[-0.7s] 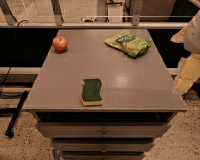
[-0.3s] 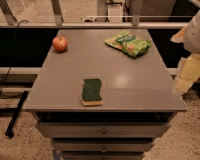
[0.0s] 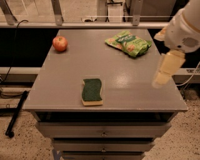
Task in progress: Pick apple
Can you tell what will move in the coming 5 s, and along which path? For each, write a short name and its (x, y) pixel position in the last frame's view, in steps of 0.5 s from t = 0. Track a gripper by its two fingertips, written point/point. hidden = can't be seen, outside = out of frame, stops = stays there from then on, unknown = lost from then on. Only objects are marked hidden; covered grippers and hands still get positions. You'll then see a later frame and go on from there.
red apple: (60, 44) (60, 44) (60, 44) (60, 44) (60, 44) (60, 44) (60, 44) (60, 44) (60, 44) (61, 43) (71, 38)
robot gripper: (156, 85)/(155, 38) (117, 69)/(121, 29) (103, 64)/(109, 27) (95, 59)/(103, 23) (80, 53)/(89, 20) (65, 51)/(75, 23) (57, 51)/(67, 27) (53, 52)/(63, 30) (52, 52)/(62, 32) (55, 48)/(59, 37) (65, 42)/(70, 32)

